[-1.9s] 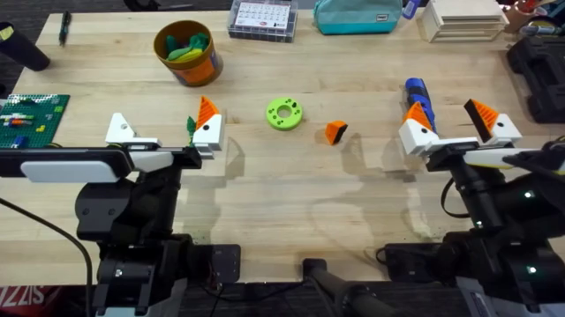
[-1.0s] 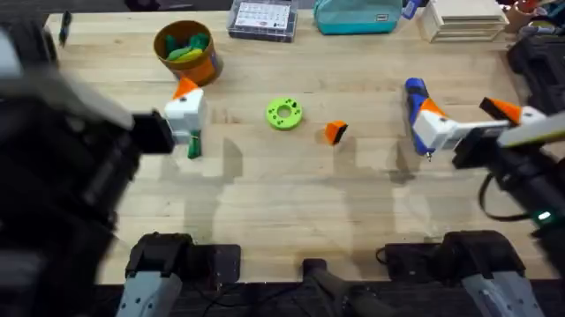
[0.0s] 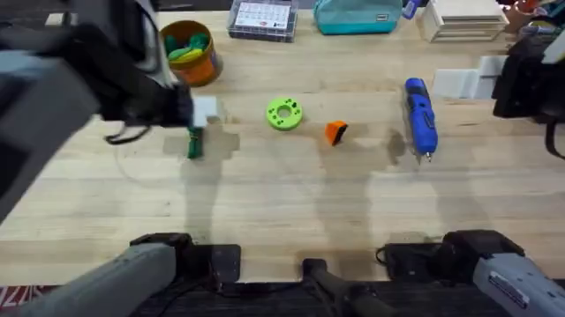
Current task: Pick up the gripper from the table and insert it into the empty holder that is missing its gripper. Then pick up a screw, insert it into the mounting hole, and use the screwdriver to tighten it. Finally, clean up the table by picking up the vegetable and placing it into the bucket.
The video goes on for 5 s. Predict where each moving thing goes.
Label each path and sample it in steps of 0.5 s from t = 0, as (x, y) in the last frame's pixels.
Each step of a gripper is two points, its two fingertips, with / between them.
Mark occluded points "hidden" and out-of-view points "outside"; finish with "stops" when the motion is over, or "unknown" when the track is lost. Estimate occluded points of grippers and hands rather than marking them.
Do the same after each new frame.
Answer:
left gripper: (132, 123)/(215, 120) (166, 140)/(227, 140) (181, 139)/(215, 138) (138, 121)/(221, 114) (141, 110)/(224, 116) (144, 121)/(223, 121) (177, 116)/(251, 134) (189, 109)/(262, 136) (189, 107)/(263, 135) (191, 107)/(265, 136) (193, 107)/(268, 137)

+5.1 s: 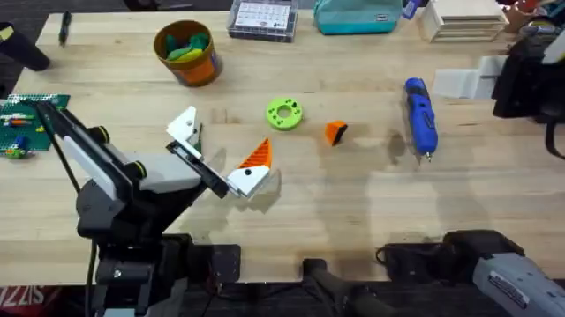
orange gripper finger piece: (335, 132) (335, 132) (335, 132) (335, 132) (335, 133) (347, 135) (334, 133) (299, 129) (281, 132) (266, 137) (256, 141)
left gripper: (193, 107)/(268, 137) (222, 118)/(285, 166) (235, 127)/(291, 183) stops
right gripper: (438, 92)/(508, 92) (438, 92)/(508, 92) (383, 110)/(437, 107) (321, 131)/(361, 120) (329, 132)/(346, 127) (344, 133)/(353, 132) (333, 130)/(340, 133) (300, 125)/(305, 133) (284, 127)/(289, 137) (273, 131)/(278, 142) (264, 135)/(269, 146)

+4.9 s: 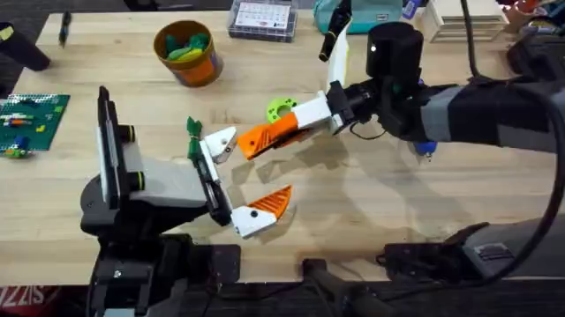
orange gripper finger piece: (258, 139) (251, 147) (246, 142) (242, 146) (239, 144) (235, 142) (232, 140) (237, 143) stops
left gripper: (236, 127)/(292, 185) (235, 127)/(292, 184) (233, 126)/(290, 182) (231, 125)/(290, 180) (230, 125)/(289, 178) (228, 124)/(288, 175) (227, 124)/(287, 173) (253, 134)/(290, 181) (269, 140)/(292, 186) stops
right gripper: (266, 133)/(270, 144) (259, 138)/(265, 151) (254, 133)/(260, 146) (248, 136)/(255, 150) (242, 134)/(250, 149) (235, 133)/(244, 147) (229, 132)/(238, 146) (248, 124)/(260, 149) (271, 128)/(291, 155) (291, 130)/(316, 144) (291, 114)/(310, 115)

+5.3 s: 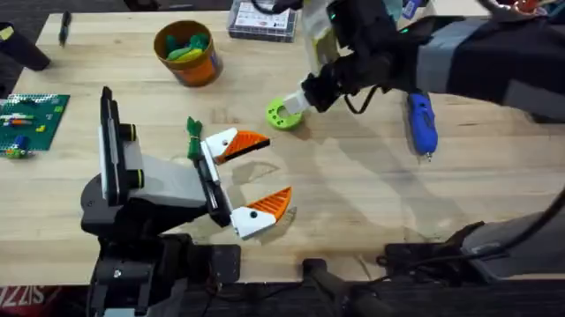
right gripper: (287, 111)/(300, 108) (287, 111)/(297, 107) (287, 111)/(296, 107) (287, 111)/(295, 107) (287, 111)/(295, 107) (289, 110)/(294, 107) (290, 108)/(294, 105) (288, 105)/(293, 102) (281, 90)/(286, 87) (275, 75)/(280, 73) (252, 93)/(257, 91)

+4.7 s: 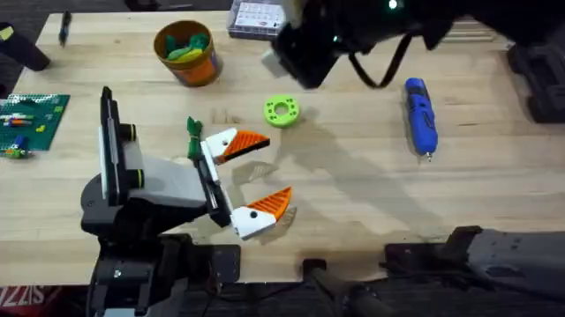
right gripper: (272, 70)/(277, 67) (239, 109)/(244, 107) (219, 137)/(225, 135) (218, 145)/(224, 142) (220, 145)/(225, 143) (221, 144)/(226, 142) (221, 144)/(226, 142) (221, 145)/(227, 143) (222, 145)/(227, 143) (222, 145)/(227, 143) (250, 128)/(269, 121)

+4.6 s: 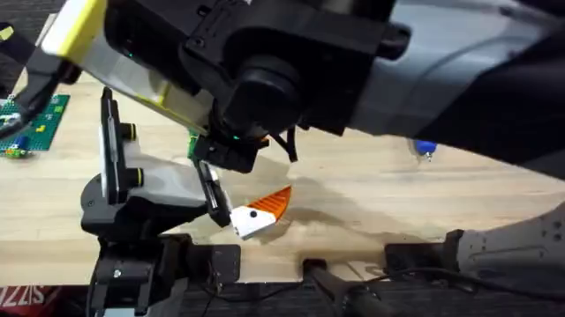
orange gripper finger piece: (240, 144) (245, 153) (250, 161) stops
blue electric screwdriver: (421, 117) (421, 117) (421, 117) (421, 117) (421, 117) (421, 117) (421, 117) (422, 118) (426, 121) (444, 103) (418, 76)
left gripper: (269, 141)/(292, 185) (274, 149)/(288, 177) (278, 156)/(284, 169) (281, 161)/(282, 164) stops
right gripper: (222, 145)/(227, 143) (257, 123)/(280, 116) (293, 101)/(332, 89) (334, 91)/(383, 79) (382, 97)/(432, 92) (394, 107)/(440, 103) (390, 110)/(434, 107) (396, 108)/(433, 105) (411, 108)/(437, 109) (435, 80)/(459, 85) (409, 52)/(435, 61)

